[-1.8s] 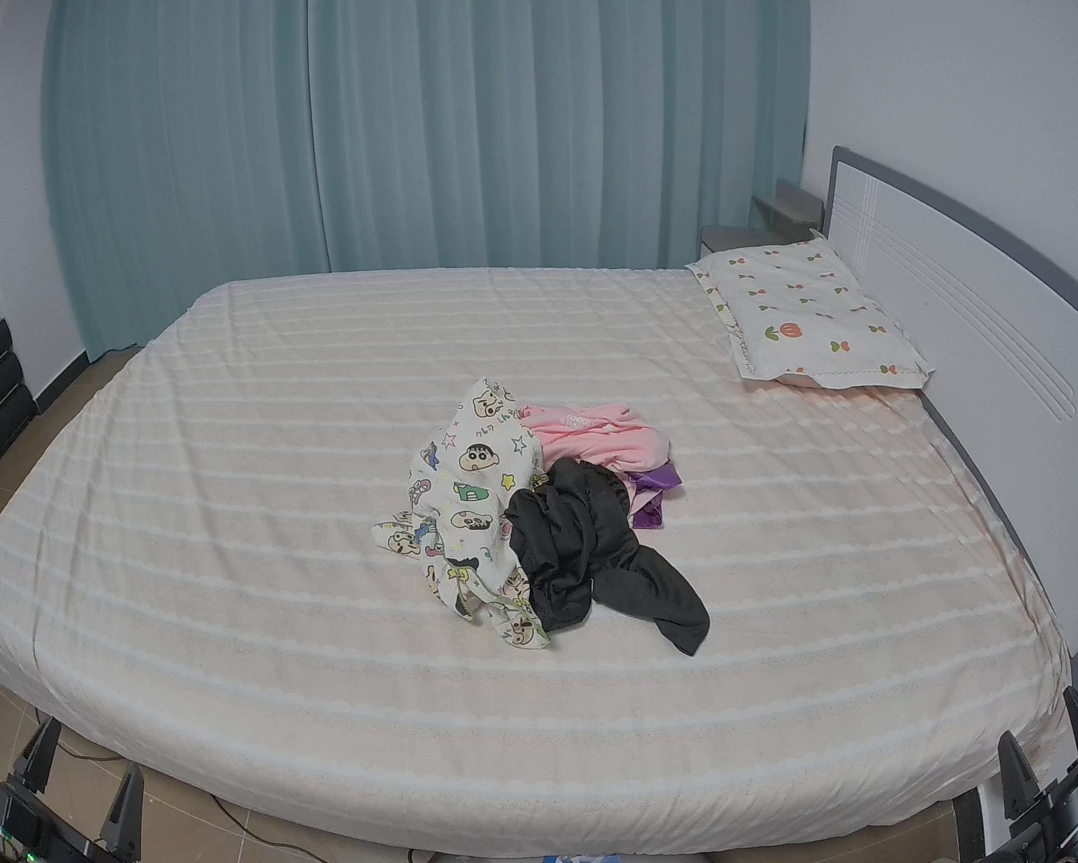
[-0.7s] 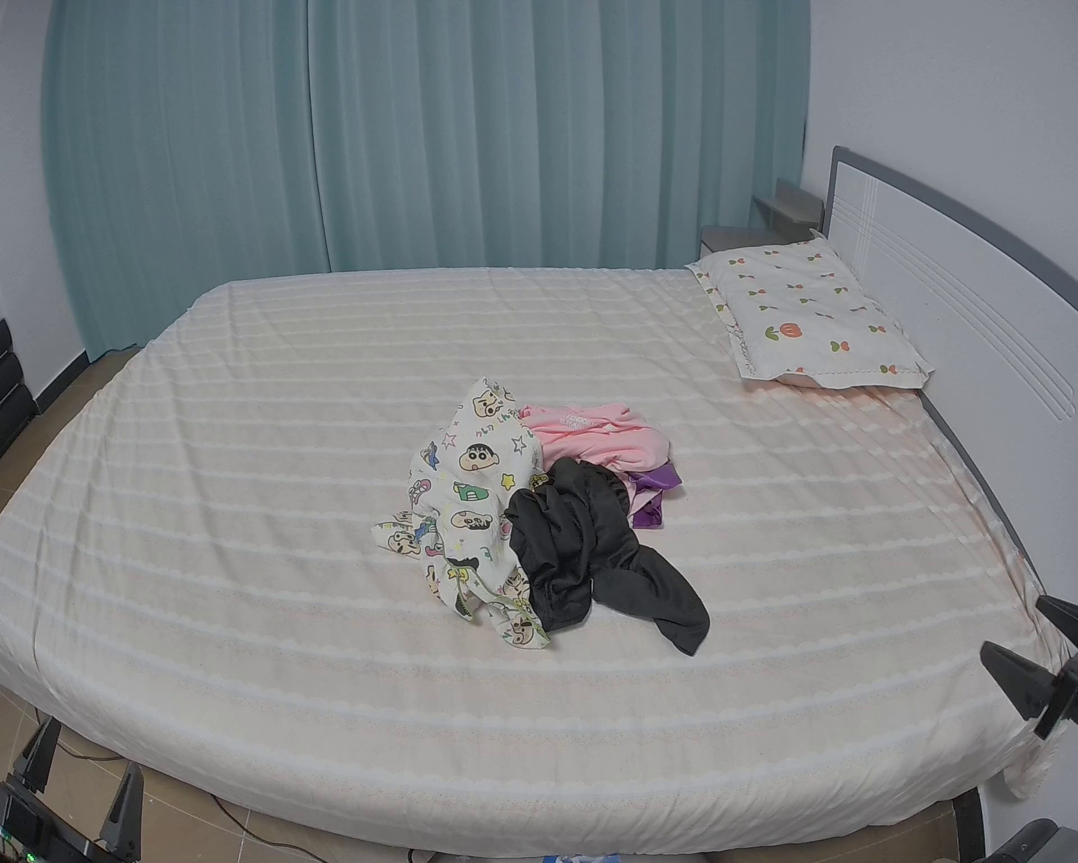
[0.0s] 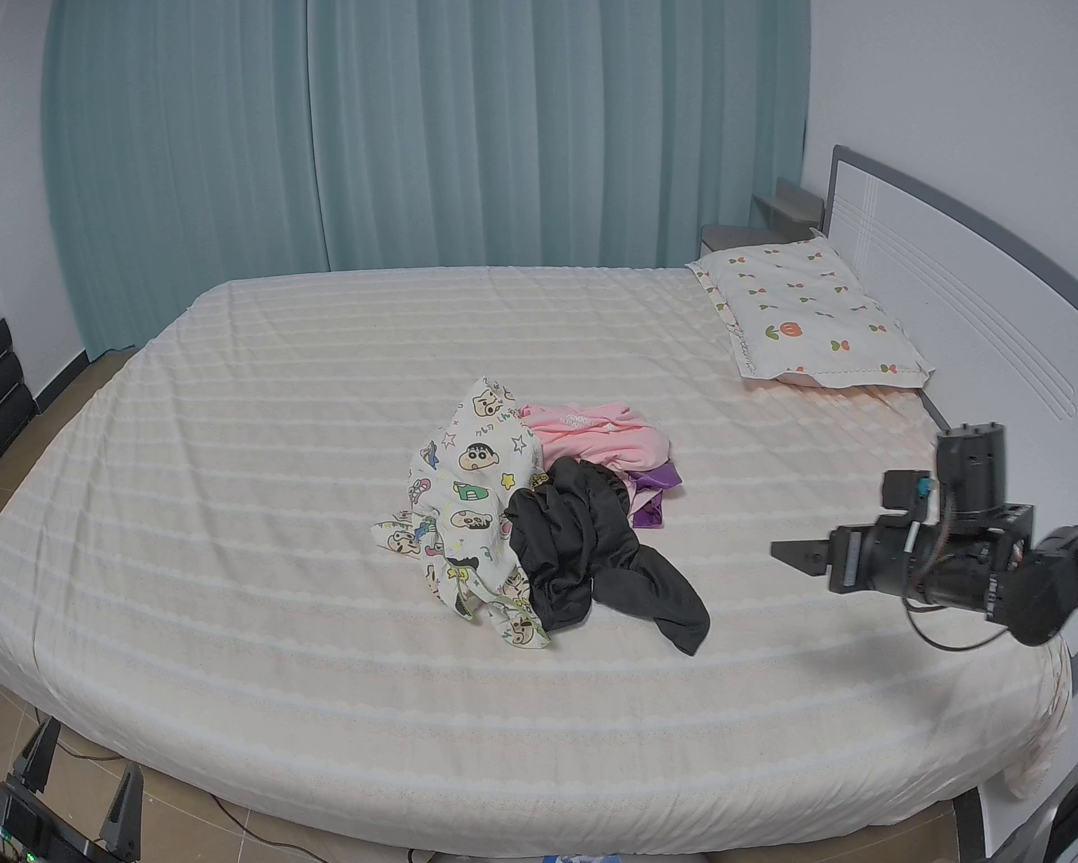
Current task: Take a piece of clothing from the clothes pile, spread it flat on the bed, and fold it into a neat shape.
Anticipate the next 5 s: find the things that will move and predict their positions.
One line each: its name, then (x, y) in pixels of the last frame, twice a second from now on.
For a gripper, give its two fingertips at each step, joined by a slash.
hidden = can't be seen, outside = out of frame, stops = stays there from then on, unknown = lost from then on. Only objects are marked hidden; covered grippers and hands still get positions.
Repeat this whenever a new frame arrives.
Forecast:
black T-shirt: (593, 551) (593, 551) (593, 551) (593, 551) (591, 553) (610, 564) (629, 574) (637, 577) stops
robot's left gripper: (56, 720)/(134, 765) (56, 720)/(134, 765) (56, 720)/(134, 765) (56, 720)/(134, 765) (56, 720)/(133, 765) (52, 717)/(126, 759) (52, 656)/(124, 717) (196, 606)/(278, 649) (389, 636)/(482, 649) (546, 644)/(628, 619) (539, 656)/(608, 619)
robot's right gripper: (759, 539)/(828, 537) (617, 557)/(685, 562) (638, 548)/(703, 555) (633, 587)/(697, 591) (647, 601)/(652, 602) (683, 601)/(687, 603) (752, 617)/(755, 619) (773, 601)/(776, 603) (780, 599)/(783, 602) (783, 605)/(786, 607) (780, 614)/(782, 617)

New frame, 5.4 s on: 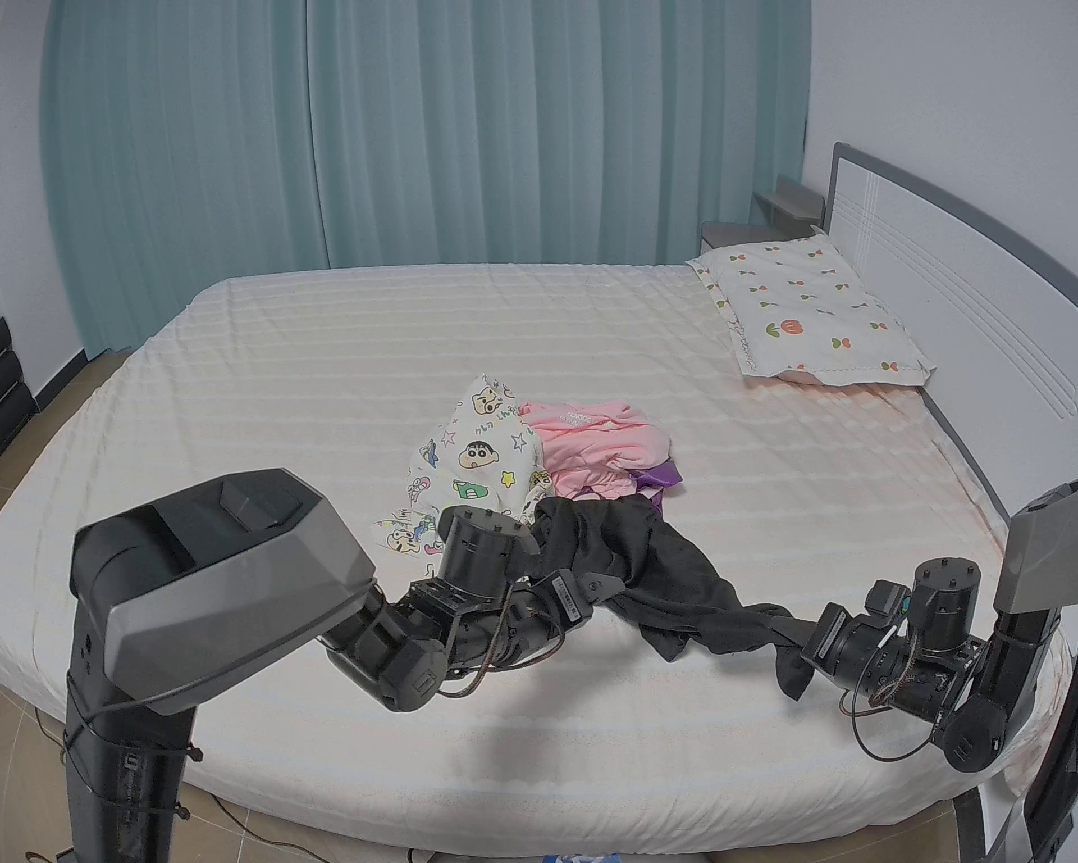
black T-shirt: (637, 583) (637, 583) (638, 581) (640, 580) (659, 576) (670, 541) (642, 548) (617, 592) (611, 582) stops
robot's left gripper: (559, 624)/(622, 583) (570, 616)/(627, 573) (529, 612)/(590, 577) (541, 602)/(547, 598) (546, 546)/(550, 543) (502, 400)/(506, 395) (465, 485)/(468, 480) (483, 565)/(486, 560) (475, 546)/(478, 541) (469, 548)/(472, 543) (459, 536)/(461, 531)
robot's right gripper: (776, 618)/(778, 620) (774, 618)/(777, 620) (778, 608)/(780, 610) (778, 604)/(780, 606) (785, 567)/(787, 570) (835, 368)/(836, 372) (765, 457)/(766, 460) (726, 519)/(728, 522) (719, 526)/(721, 529) (716, 522)/(718, 525) (712, 513)/(714, 516)

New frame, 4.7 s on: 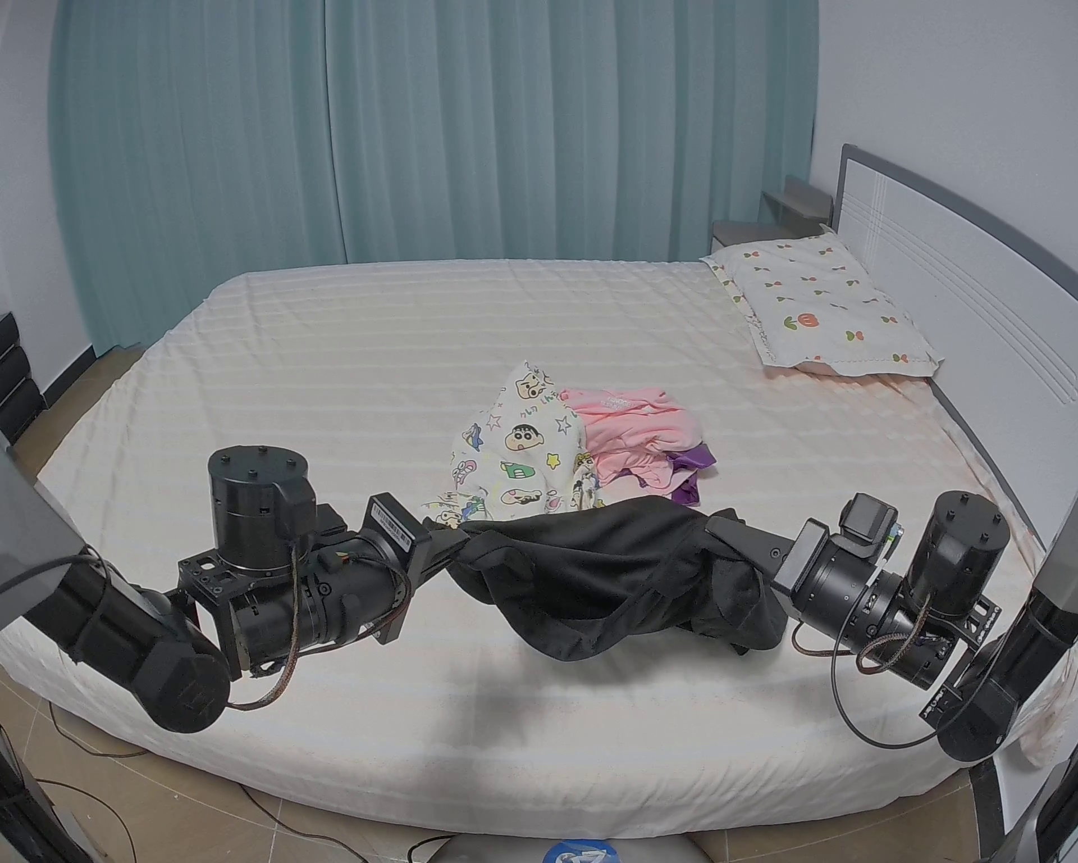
black T-shirt: (610, 575) (615, 578) (610, 579) (606, 587) (608, 597) (615, 608) (625, 622) (628, 597) (628, 502) (640, 487) (641, 512)
robot's left gripper: (464, 542)/(466, 536) (455, 540)/(458, 534) (448, 552)/(450, 546) (442, 547)/(445, 542) (444, 553)/(447, 547) (446, 558)/(449, 552) (457, 582)/(460, 577) (436, 550)/(438, 543) (363, 379)/(365, 370) (373, 361)/(375, 353) (409, 390)/(411, 383)
robot's right gripper: (716, 518)/(718, 521) (701, 511)/(703, 513) (653, 487)/(656, 489) (636, 496)/(639, 498) (630, 515)/(633, 517) (643, 512)/(646, 514) (663, 553)/(666, 555) (750, 505)/(751, 507) (920, 163)/(918, 171) (852, 129)/(854, 135) (773, 217)/(775, 221)

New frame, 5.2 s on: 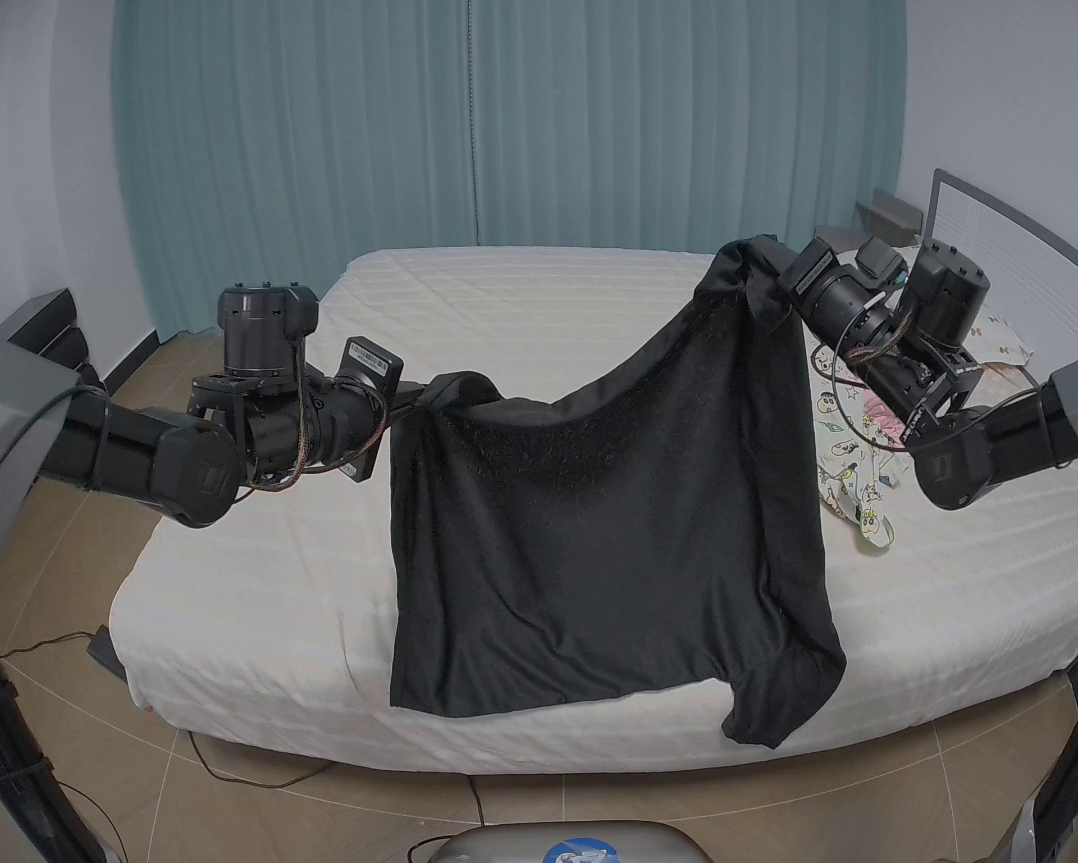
black T-shirt: (635, 529) (628, 573) (625, 583) (628, 619) stops
robot's left gripper: (422, 400)/(424, 394) (442, 420)/(444, 415) (439, 425)/(450, 399) (416, 469)/(445, 402) (395, 514)/(427, 445) (379, 582)/(407, 508) (379, 597)/(404, 522) (379, 600)/(404, 525) (379, 602)/(404, 528) (380, 610)/(405, 536) (377, 619)/(405, 548)
robot's right gripper: (757, 249)/(760, 252) (746, 308)/(748, 311) (736, 338)/(741, 343) (712, 408)/(762, 436) (743, 460)/(796, 483) (743, 512)/(798, 532) (713, 543)/(773, 558) (747, 574)/(753, 575) (781, 547)/(784, 548) (832, 534)/(834, 535) (836, 532)/(866, 552)

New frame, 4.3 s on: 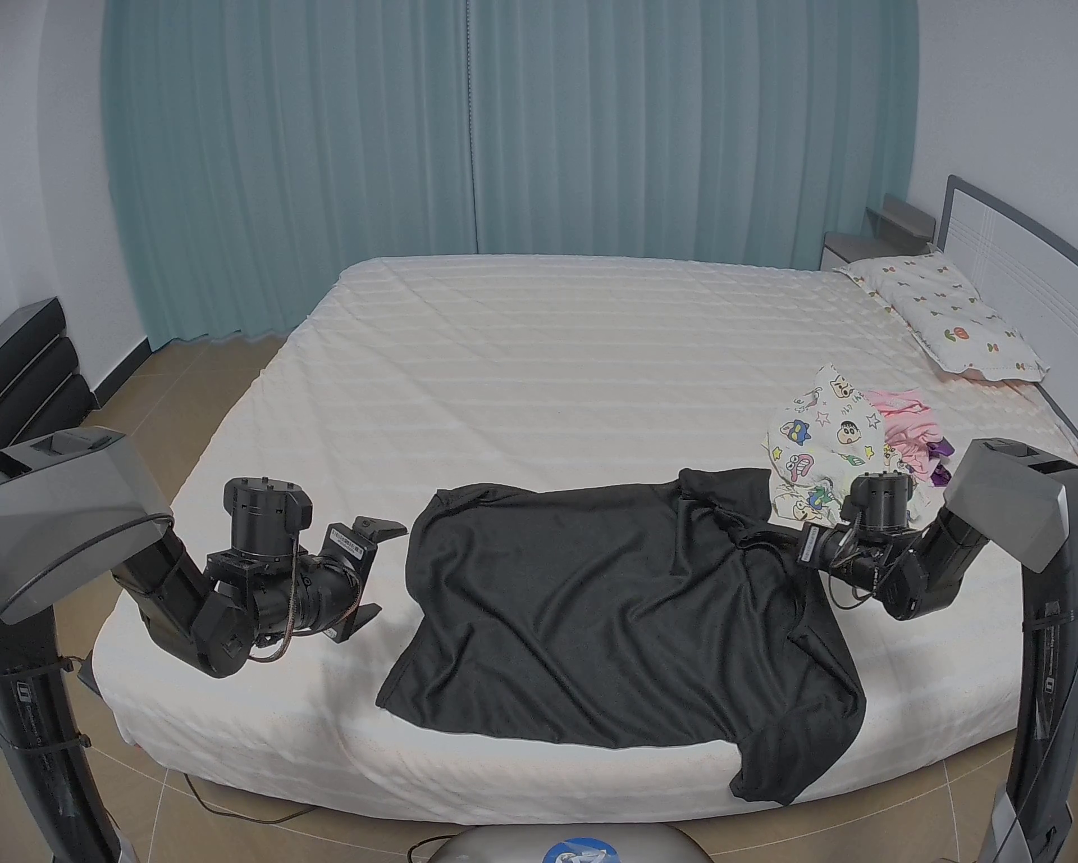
black T-shirt: (633, 619) (634, 619) (636, 620) (637, 620) (637, 620) (629, 620) (613, 627) (613, 627) (614, 628) stops
robot's left gripper: (380, 606)/(405, 532) (379, 615)/(405, 542) (373, 635)/(412, 573) (365, 671)/(424, 628) (384, 691)/(435, 667) (342, 699)/(346, 698) (310, 705)/(314, 704) (316, 706)/(320, 705) (318, 708)/(322, 707) (327, 748)/(331, 747) (304, 732)/(375, 716)
robot's right gripper: (812, 534)/(815, 535) (850, 538)/(854, 539) (832, 526)/(871, 560) (854, 544)/(890, 580) (850, 570)/(884, 605) (848, 577)/(882, 613) (819, 629)/(859, 654) (791, 657)/(832, 677) (810, 661)/(813, 662) (846, 626)/(849, 627) (819, 622)/(854, 643)

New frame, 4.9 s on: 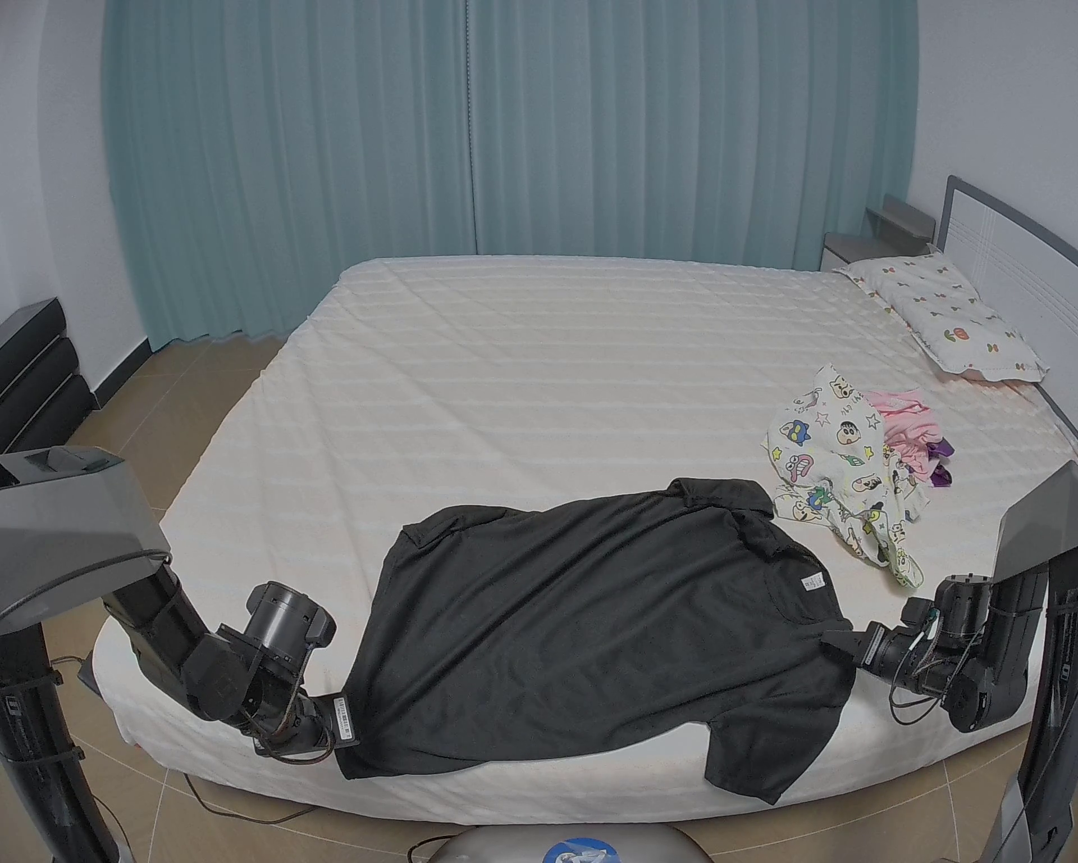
black T-shirt: (610, 634) (609, 641) (607, 648) (606, 656) (606, 656) (606, 656) (597, 649) (582, 649) stops
robot's left gripper: (313, 739)/(365, 730) (318, 650)/(384, 613) (329, 614)/(390, 574) (357, 550)/(411, 506) (397, 548)/(448, 508) (413, 535)/(418, 531) (363, 493)/(365, 491) (334, 486)/(336, 484) (309, 493)/(336, 465) (311, 547)/(350, 498) (316, 605)/(346, 544)
robot's right gripper: (824, 628)/(849, 642) (819, 615)/(853, 640) (814, 618)/(849, 643) (812, 620)/(847, 645) (802, 629)/(838, 652) (798, 632)/(834, 655) (797, 632)/(834, 655) (796, 634)/(833, 657) (796, 634)/(833, 657) (806, 605)/(840, 636) (779, 553)/(816, 593)

